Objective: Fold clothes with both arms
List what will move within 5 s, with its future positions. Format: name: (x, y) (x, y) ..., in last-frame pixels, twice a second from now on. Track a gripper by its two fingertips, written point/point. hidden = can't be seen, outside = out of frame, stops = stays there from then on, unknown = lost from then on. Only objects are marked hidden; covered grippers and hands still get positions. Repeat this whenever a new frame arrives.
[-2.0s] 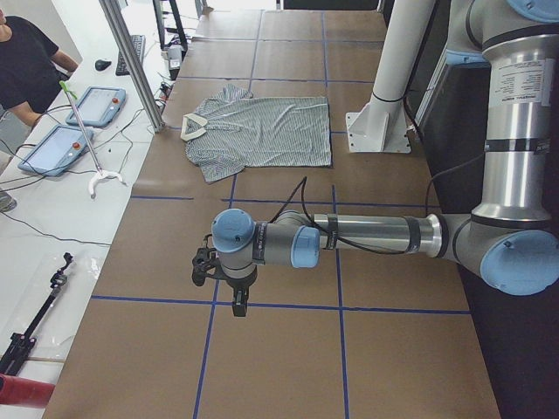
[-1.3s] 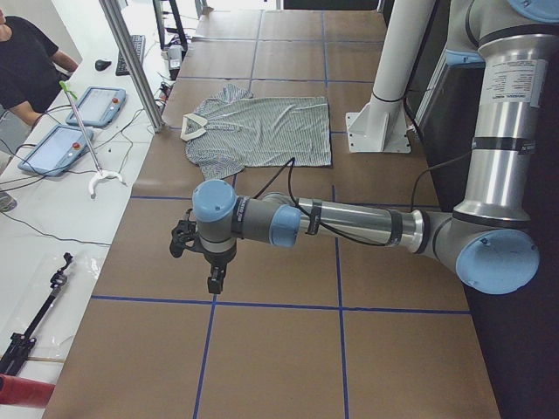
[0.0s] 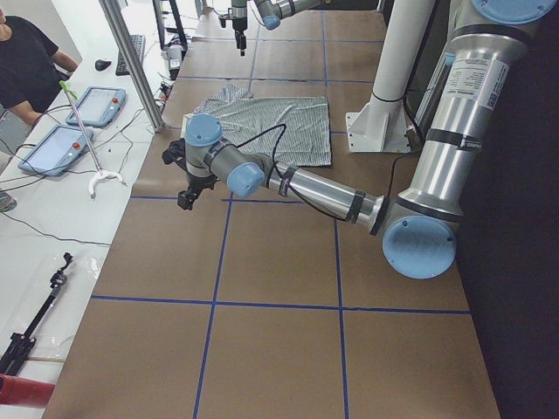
robot's left gripper: (190, 208)/(210, 189) (188, 201)/(204, 181) (189, 197)/(204, 179) (189, 195)/(204, 177) (189, 194)/(204, 176) (189, 194)/(204, 176) (189, 194)/(204, 176) (190, 197)/(205, 179) (190, 198)/(205, 180) (190, 197)/(205, 179) (192, 192)/(204, 173)
robot's right gripper: (243, 57)/(240, 50) (232, 78)/(231, 70) (227, 86)/(227, 77) (229, 90)/(229, 81) (230, 90)/(229, 82) (229, 89)/(229, 86) (228, 88)/(228, 88) (229, 93)/(229, 92) (221, 107)/(221, 106) (219, 112)/(219, 111) (223, 113)/(223, 107)

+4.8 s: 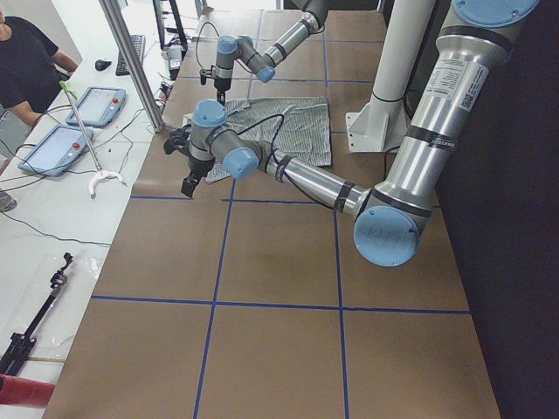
robot's left gripper: (190, 195)/(204, 177) (201, 184)/(209, 165) (212, 180)/(214, 163) (211, 186)/(212, 170) (211, 187)/(213, 171) (210, 186)/(212, 173) (210, 180)/(210, 177) (208, 170)/(208, 170) (214, 143)/(214, 143) (213, 135)/(213, 135) (209, 137)/(209, 129)
robot's right gripper: (220, 114)/(220, 110) (231, 104)/(232, 95) (238, 79)/(240, 70) (240, 71)/(241, 62) stops

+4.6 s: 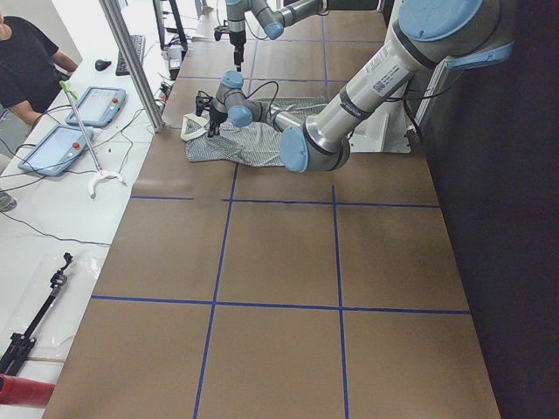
robot's left gripper: (211, 136)/(211, 136) (210, 136)/(210, 123) (228, 139)/(229, 123) (254, 142)/(257, 125) (263, 140)/(265, 124) (263, 140)/(266, 123) (263, 139)/(266, 123) (264, 138)/(266, 121) (264, 139)/(267, 122) (269, 141)/(270, 123) (309, 152)/(304, 136)
robot's right gripper: (240, 72)/(242, 64) (240, 73)/(242, 64) (255, 76)/(258, 68) (290, 86)/(293, 79) (313, 99)/(315, 90) (321, 103)/(322, 93) (322, 103)/(322, 97) (322, 102)/(322, 97) (322, 100)/(322, 99) stops

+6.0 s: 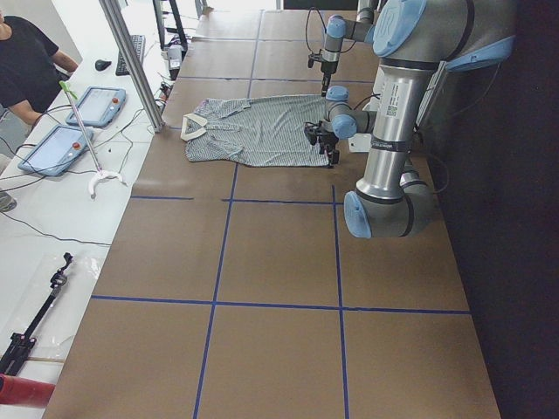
striped polo shirt: (259, 131) (259, 131) (259, 131) (262, 131) (273, 129) (285, 128) (288, 128) (280, 130) (273, 131) (265, 132) (262, 133)
robot's left gripper: (330, 168)/(322, 155) (331, 169)/(324, 157) (329, 164)/(327, 161) (328, 161)/(328, 160) (330, 155)/(330, 154) (355, 142)/(355, 141) (366, 133)/(366, 133) (339, 133)/(339, 132) (310, 134)/(310, 133) (274, 138)/(274, 137) (248, 153)/(248, 152)
robot's right gripper: (323, 97)/(323, 97) (323, 97)/(323, 97) (323, 96)/(323, 96) (322, 96)/(322, 96) (325, 91)/(326, 91) (339, 80)/(339, 80) (343, 76)/(343, 76) (317, 78)/(316, 78) (286, 76)/(286, 76) (264, 80)/(264, 80) (248, 83)/(248, 83)

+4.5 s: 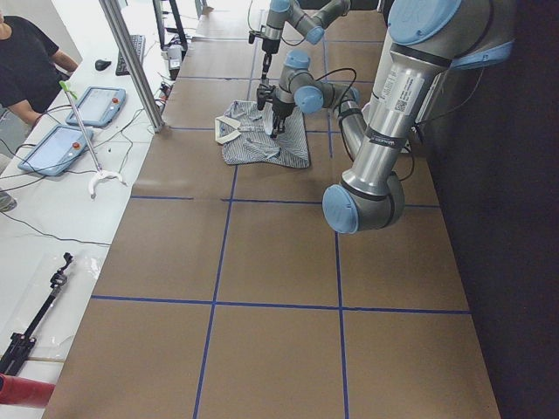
robot's left gripper: (275, 137)/(275, 137) (248, 152)/(248, 152) (242, 161)/(242, 160) (237, 156)/(237, 156) (235, 159)/(235, 159) (230, 158)/(230, 158) (228, 156)/(228, 156) (228, 153)/(228, 152) (229, 157)/(229, 147) (231, 154)/(230, 137) (233, 145)/(232, 128)
robot's right gripper: (264, 80)/(264, 80) (248, 83)/(248, 83) (242, 84)/(242, 84) (236, 88)/(236, 88) (233, 88)/(233, 88) (231, 88)/(231, 87) (230, 89)/(230, 89) (230, 90)/(230, 89) (231, 93)/(234, 87) (247, 91)/(251, 85) (270, 96)/(274, 87)

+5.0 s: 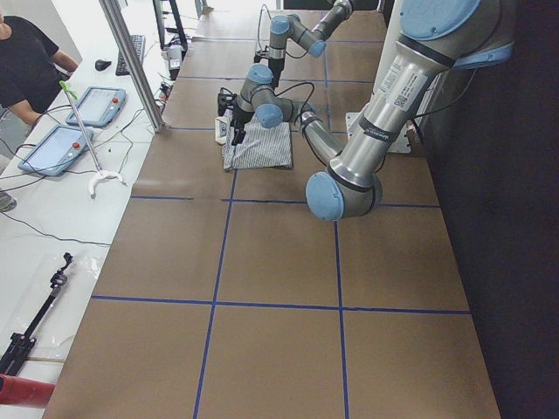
striped polo shirt: (257, 133) (257, 133) (257, 133) (257, 133) (257, 132) (262, 129) (274, 123) (287, 117) (301, 112) stops
robot's left gripper: (234, 145)/(233, 128) (235, 143)/(234, 126) (235, 142)/(234, 125) (235, 141)/(234, 124) (235, 141)/(234, 124) (235, 141)/(234, 123) (236, 140)/(235, 122) (240, 139)/(239, 122) (247, 140)/(247, 123) (283, 143)/(279, 127) (314, 143)/(306, 129)
robot's right gripper: (272, 96)/(276, 88) (280, 103)/(284, 94) (283, 105)/(286, 96) (284, 105)/(287, 97) (286, 104)/(287, 102) (288, 101)/(288, 100) (312, 89)/(312, 89) (340, 88)/(340, 87) (348, 88)/(349, 82) (321, 78)/(325, 71) (306, 72)/(311, 67)

